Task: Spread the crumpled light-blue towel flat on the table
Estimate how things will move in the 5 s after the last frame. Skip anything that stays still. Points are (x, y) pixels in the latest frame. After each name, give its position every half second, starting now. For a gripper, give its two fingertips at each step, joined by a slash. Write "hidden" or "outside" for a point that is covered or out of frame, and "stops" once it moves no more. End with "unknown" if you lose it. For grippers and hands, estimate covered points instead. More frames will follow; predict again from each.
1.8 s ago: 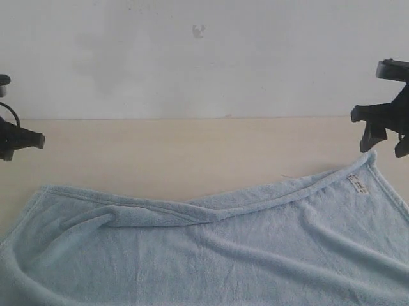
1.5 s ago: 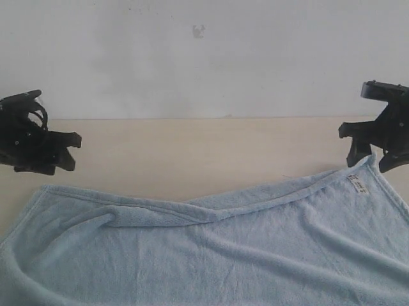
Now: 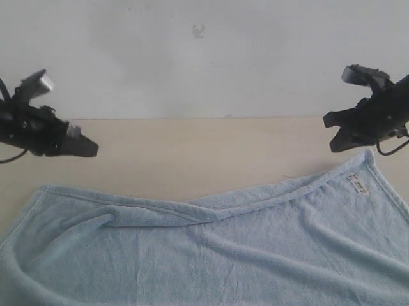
light-blue towel: (216, 245) (214, 245) (212, 245) (213, 241) (217, 240) (225, 239) stops
robot's left gripper: (97, 155)/(98, 155) (85, 197)/(87, 197) (69, 193)/(71, 193) (54, 186)/(55, 186) (55, 176)/(57, 176) (57, 185)/(59, 185) (88, 177)/(90, 177) (75, 182)/(77, 181) (70, 181)/(72, 181) (100, 135)/(101, 135) (57, 204)/(58, 204)
robot's right gripper: (330, 151)/(330, 151) (348, 176)/(348, 176) (357, 181)/(357, 181) (362, 182)/(362, 182) (368, 187)/(368, 187) outside (369, 179)/(369, 179) (392, 177)/(392, 177) outside outside outside

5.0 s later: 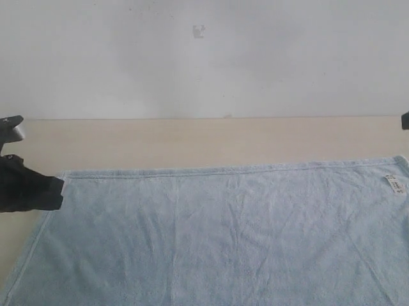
light-blue towel: (225, 238) (225, 238) (224, 238) (220, 237) (217, 233) (218, 230) stops
robot's left gripper: (57, 204)/(58, 204) (44, 207)/(47, 207) (77, 182)/(79, 182) (64, 181)/(66, 180) (75, 166)/(76, 166) (75, 158)/(77, 158) (2, 58)/(4, 58) outside stops
robot's right gripper: outside outside (395, 172)/(396, 172) (397, 173)/(397, 173) (402, 170)/(402, 170) (392, 162)/(392, 162) outside outside outside outside outside

